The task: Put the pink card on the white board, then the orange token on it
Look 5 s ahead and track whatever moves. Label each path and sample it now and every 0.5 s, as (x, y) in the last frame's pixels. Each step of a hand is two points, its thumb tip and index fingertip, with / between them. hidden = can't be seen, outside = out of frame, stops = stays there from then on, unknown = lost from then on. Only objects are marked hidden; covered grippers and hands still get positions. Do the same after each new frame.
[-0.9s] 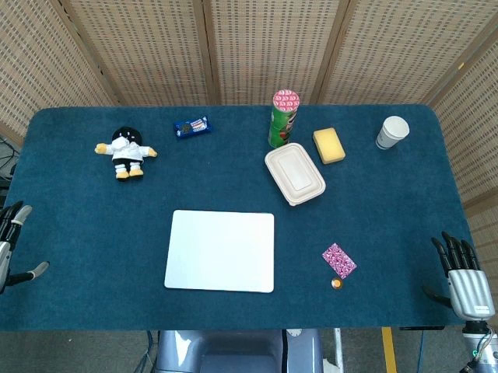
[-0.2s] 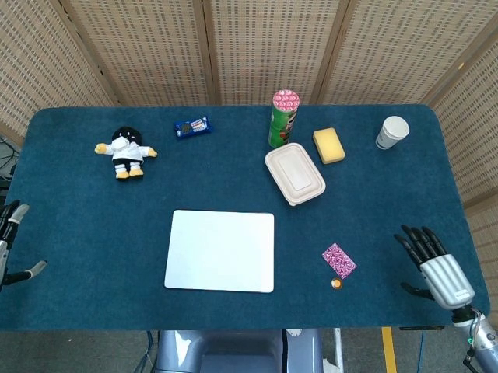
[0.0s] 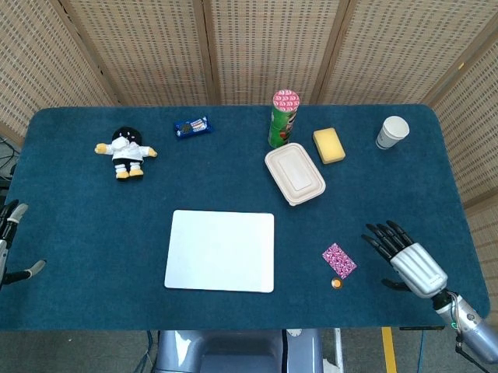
pink patterned card: (339, 260) (339, 260) (339, 260) (339, 260) (340, 261) (338, 262) (329, 258) (305, 253) (254, 265) (227, 249) (223, 244)
right robot hand: (382, 281)/(362, 235) (360, 285)/(327, 246) (355, 277)/(321, 239) (353, 275)/(324, 241) (351, 275)/(327, 244) (350, 275)/(328, 245) (342, 271)/(320, 240) (316, 267)/(294, 234) (266, 278)/(242, 247) (250, 272)/(218, 234) (277, 270)/(247, 236)

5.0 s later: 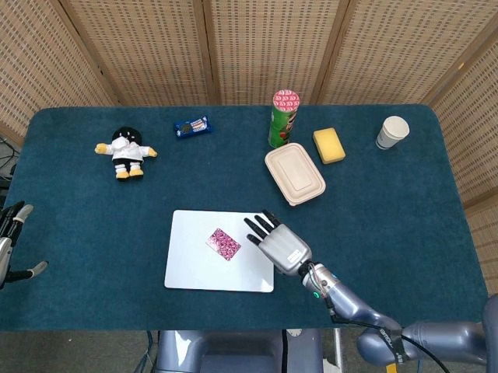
orange round token: hidden hidden (334, 284) (334, 284) (334, 284) (334, 284) (333, 284) (317, 274) (274, 252) hidden hidden
right robot hand: (277, 270)/(247, 236) (319, 285)/(295, 260) (337, 287)/(322, 269) (339, 288)/(324, 270) (337, 288)/(322, 269) (336, 288)/(321, 271) (334, 289)/(320, 271) (321, 281)/(304, 262) (278, 259)/(261, 237) (234, 250)/(219, 230) (227, 246)/(213, 225)

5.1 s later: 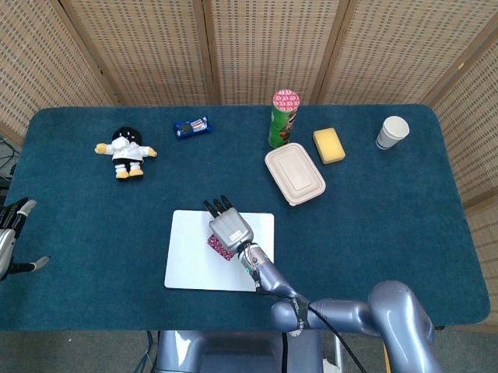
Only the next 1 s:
right robot hand: (226, 246)/(212, 224) (226, 245)/(209, 219) (248, 234)/(227, 201)

